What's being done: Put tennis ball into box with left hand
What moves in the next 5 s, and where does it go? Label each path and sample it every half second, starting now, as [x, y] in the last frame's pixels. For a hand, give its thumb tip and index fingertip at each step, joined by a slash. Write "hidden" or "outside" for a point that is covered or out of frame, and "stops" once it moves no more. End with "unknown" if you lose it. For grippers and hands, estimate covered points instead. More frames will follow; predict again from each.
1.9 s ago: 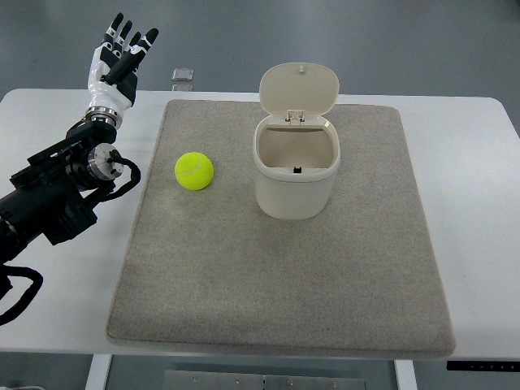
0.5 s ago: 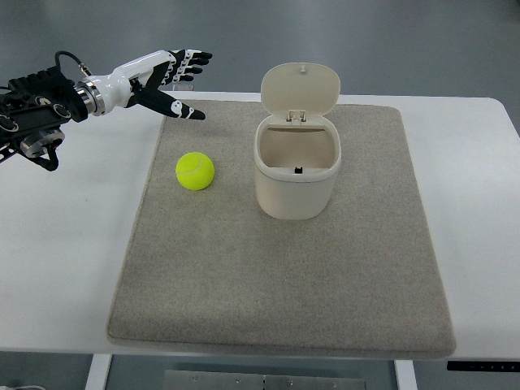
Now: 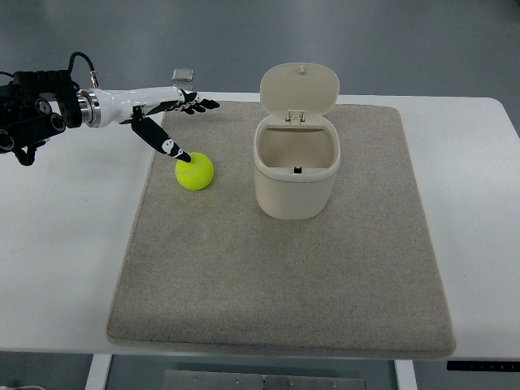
yellow tennis ball: [194, 171] [194, 171] [194, 171] [194, 171] [194, 171] [194, 171] [196, 171] [198, 170] [198, 170] [203, 141] [226, 78]
black and white robot hand: [189, 159]/[219, 105] [185, 171]/[219, 119] [177, 179]/[215, 132] [181, 180]/[220, 133] [181, 185]/[220, 140] [181, 190]/[221, 147] [185, 192]/[226, 149] [192, 191]/[228, 152] [194, 192]/[223, 163] [206, 163]/[225, 137] [238, 100]/[250, 67]

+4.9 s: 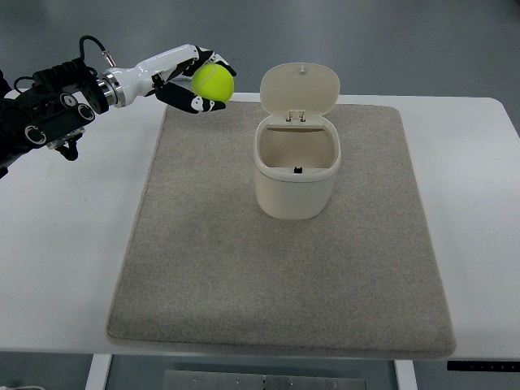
yellow tennis ball: [213, 85] [277, 53] [341, 22] [332, 52] [308, 96] [287, 130] [282, 132] [279, 133] [279, 137] [287, 152] [304, 163]
black and white robot hand: [224, 106]/[235, 74] [288, 79]/[307, 42] [352, 52]/[379, 11] [341, 82]/[369, 43] [313, 124]/[341, 89] [290, 157]/[318, 126] [285, 159]/[313, 128] [282, 159]/[309, 129] [281, 159]/[312, 119] [285, 156]/[324, 99] [302, 137]/[345, 73]

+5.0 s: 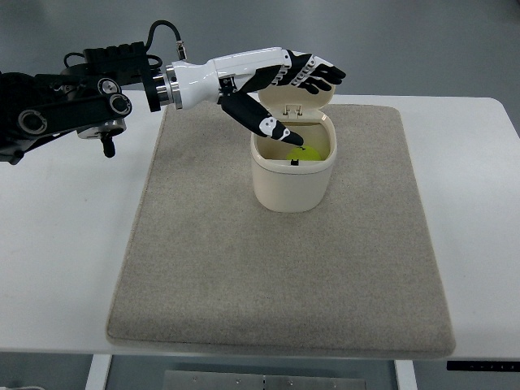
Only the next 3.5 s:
black and white robot hand: [302, 142]/[344, 76] [307, 4]/[345, 2] outside outside outside [167, 56]/[145, 24] [163, 32]/[139, 1] [157, 21]/[128, 0]

